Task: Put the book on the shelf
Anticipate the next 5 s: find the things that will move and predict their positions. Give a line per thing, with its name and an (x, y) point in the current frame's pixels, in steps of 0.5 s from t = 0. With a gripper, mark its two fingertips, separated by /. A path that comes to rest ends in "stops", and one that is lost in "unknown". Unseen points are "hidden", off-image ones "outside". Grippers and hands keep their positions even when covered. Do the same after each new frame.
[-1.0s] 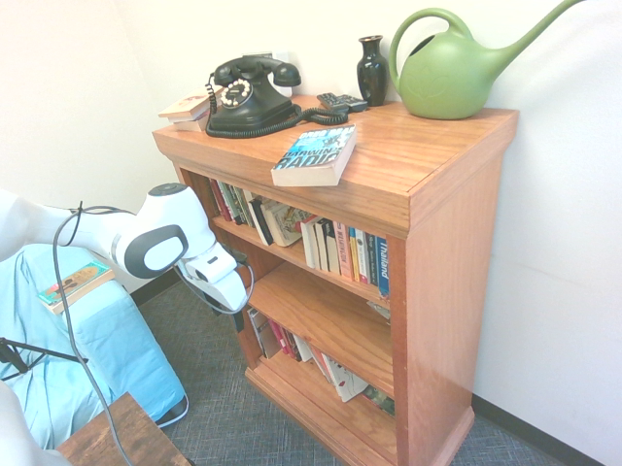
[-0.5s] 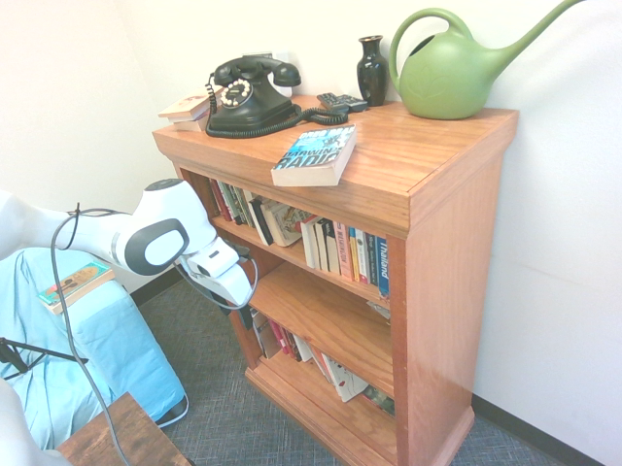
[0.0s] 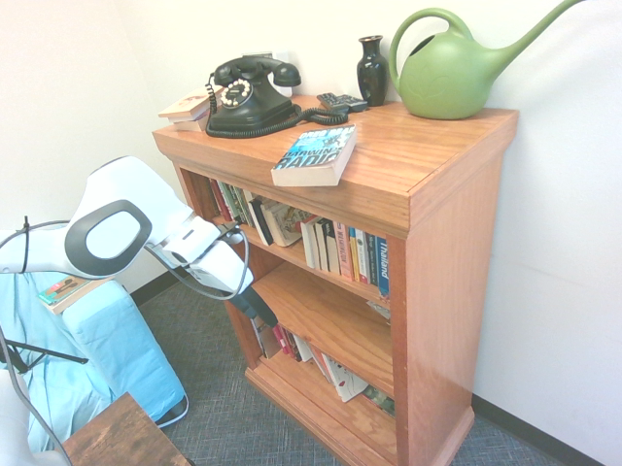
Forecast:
blue Darwin's Radio paperback book: (316, 155) (316, 155) (316, 155) (316, 155) (316, 155) (316, 155) (317, 156) (318, 156) (287, 140) (206, 189) (218, 221)
gripper: (275, 318)/(257, 312) (305, 251)/(291, 271) (302, 171)/(299, 211) (310, 160)/(309, 201) (328, 155)/(325, 196) (328, 156)/(325, 197) (325, 160)/(324, 187) (327, 168)/(326, 178) (294, 160)/(294, 169) (205, 227)/(203, 229) (185, 280)/(182, 280)

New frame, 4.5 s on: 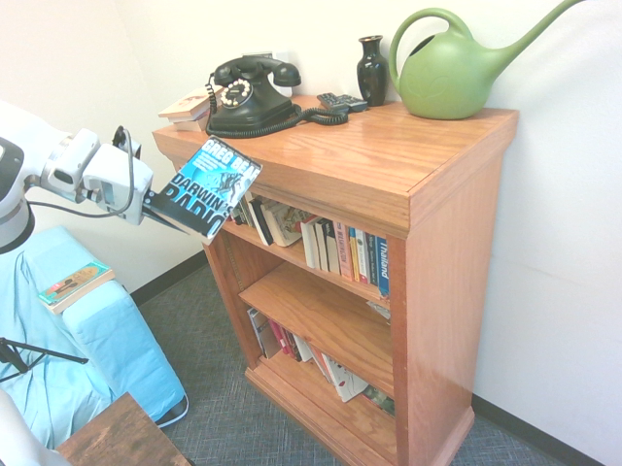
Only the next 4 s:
blue Darwin's Radio paperback book: (206, 189) (218, 221) (229, 252) (248, 257) (264, 252) (276, 236) (284, 229) (292, 226) (295, 223)
gripper: (205, 227)/(203, 229) (185, 280)/(182, 280) (224, 287)/(220, 286) (249, 296)/(245, 295) (260, 280)/(255, 279) (271, 265)/(266, 264) (279, 255)/(274, 254) (287, 249)/(282, 248) (290, 246)/(286, 245)

